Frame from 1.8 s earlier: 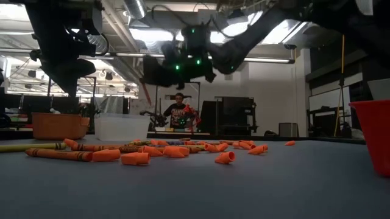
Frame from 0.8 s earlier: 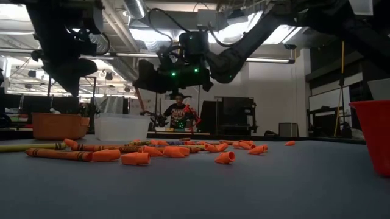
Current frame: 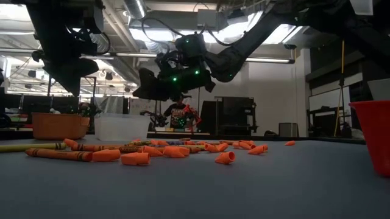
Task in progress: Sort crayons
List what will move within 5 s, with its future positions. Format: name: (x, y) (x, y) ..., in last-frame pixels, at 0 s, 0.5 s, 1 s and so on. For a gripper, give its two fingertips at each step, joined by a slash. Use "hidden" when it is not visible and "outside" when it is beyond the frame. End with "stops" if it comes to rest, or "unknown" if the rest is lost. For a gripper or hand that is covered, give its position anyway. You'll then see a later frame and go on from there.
orange crayon: (230, 142) (230, 142) (230, 142) (230, 142) (230, 142) (230, 142) (230, 142) (230, 142) (230, 142) (229, 140) (234, 128)
robot's right gripper: (136, 90)/(141, 92) (152, 77)/(157, 79) (178, 105)/(184, 106) (176, 122)/(182, 123) (190, 132)/(196, 132) (208, 126)/(214, 126) (221, 132)/(227, 130) (226, 138)/(232, 136) (227, 143)/(232, 141) (229, 143)/(229, 142) (230, 129)/(230, 129)

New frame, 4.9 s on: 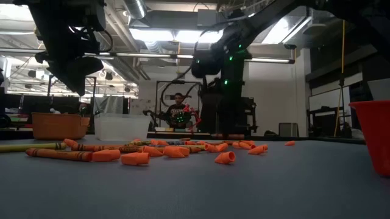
orange crayon: (227, 135) (259, 102) (298, 66) (340, 43) (377, 77) hidden hidden hidden hidden hidden hidden
robot's left gripper: (76, 93)/(82, 95) (77, 93)/(83, 95) (77, 93)/(83, 95) (77, 93)/(83, 95) (80, 92)/(86, 95) (93, 91)/(98, 92) (122, 80)/(125, 78) (122, 75)/(124, 72) (124, 79)/(125, 76) (121, 123)/(119, 123) (121, 142)/(118, 143)
robot's right gripper: (228, 135)/(228, 135) (256, 101)/(257, 102) (298, 67)/(298, 67) (333, 35)/(332, 36) outside outside outside outside outside stops

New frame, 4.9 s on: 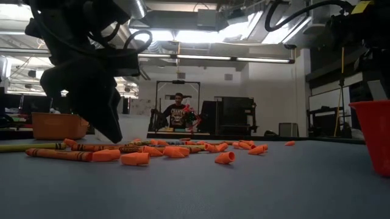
orange crayon: (99, 148) (99, 148) (101, 148) (133, 131) (184, 78) (243, 31) (321, 9) (381, 5) hidden hidden hidden
robot's left gripper: (121, 141)/(119, 142) (115, 150)/(112, 152) (114, 155)/(112, 156) (126, 149)/(126, 149) (204, 71)/(204, 70) (230, 24)/(231, 23) outside outside outside outside (331, 42)/(334, 37)
robot's right gripper: outside outside outside outside outside (371, 49)/(360, 59) outside outside outside outside outside

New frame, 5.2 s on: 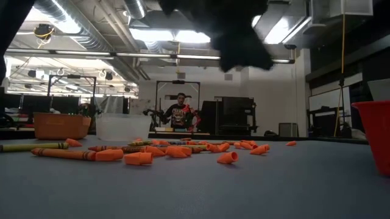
red crayon: (118, 149) (118, 149) (116, 149) (122, 146) (159, 131) (196, 115) (232, 96) (268, 72) (268, 72) (278, 70) (301, 66)
orange eraser cap: (154, 151) (154, 151) (154, 151) (156, 151) (163, 152) (170, 153) (174, 153) stops
orange eraser cap: (175, 152) (175, 152) (175, 152) (176, 152) (180, 153) (185, 153) stops
robot's left gripper: (274, 69)/(276, 64) (163, 114)/(161, 112) (118, 150)/(115, 151) (111, 160)/(109, 161) (114, 160)/(113, 160) (175, 125)/(175, 125) (240, 96)/(241, 96) (266, 76)/(267, 76) (268, 74)/(269, 74) (268, 74)/(269, 74) (265, 77)/(271, 72)
robot's right gripper: outside outside (312, 5)/(302, 12) (315, 52)/(305, 54) (314, 71)/(303, 74) (308, 68)/(298, 72) (288, 53)/(281, 58) (288, 53)/(281, 58) (286, 54)/(282, 57) (288, 56)/(286, 56) (318, 49)/(316, 51)

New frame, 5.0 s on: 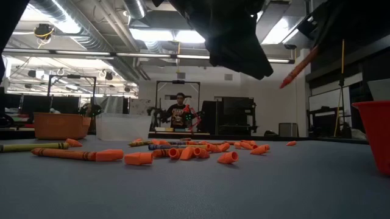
orange crayon: (65, 154) (65, 154) (65, 154) (65, 154) (65, 154) (64, 154) (63, 154) (62, 154) (82, 146) (184, 79) (238, 29)
robot's left gripper: (265, 77)/(271, 72) (261, 80)/(267, 75) (254, 85)/(259, 81) (197, 112)/(194, 110) (111, 117)/(102, 116) (60, 135)/(43, 136) (59, 159)/(43, 161) (52, 161)/(49, 162) (65, 150)/(65, 150) (172, 90)/(172, 90) (248, 35)/(248, 34)
robot's right gripper: (318, 49)/(316, 51) outside outside outside (385, 48)/(365, 62) (363, 52)/(348, 63) (356, 54)/(342, 64) (356, 54)/(342, 64) (353, 51)/(340, 62) (302, 41)/(296, 48) (276, 11)/(270, 19)

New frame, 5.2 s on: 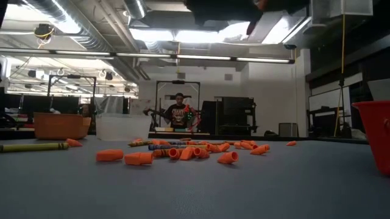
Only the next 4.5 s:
orange crayon: (260, 9) (259, 10) (259, 10) (322, 30) hidden hidden hidden hidden hidden hidden
robot's left gripper: (258, 19)/(259, 18) (259, 18)/(260, 17) (259, 19)/(260, 17) (244, 39)/(248, 34) (242, 42)/(245, 36) (242, 42)/(245, 36) (198, 67)/(199, 62) (97, 110)/(93, 109) (40, 147)/(34, 153) (36, 152)/(34, 154)
robot's right gripper: outside/(264, 8) outside outside (289, 13)/(288, 14) outside outside outside/(374, 30) (366, 21)/(346, 39) (356, 25)/(338, 42) (356, 25)/(338, 41)

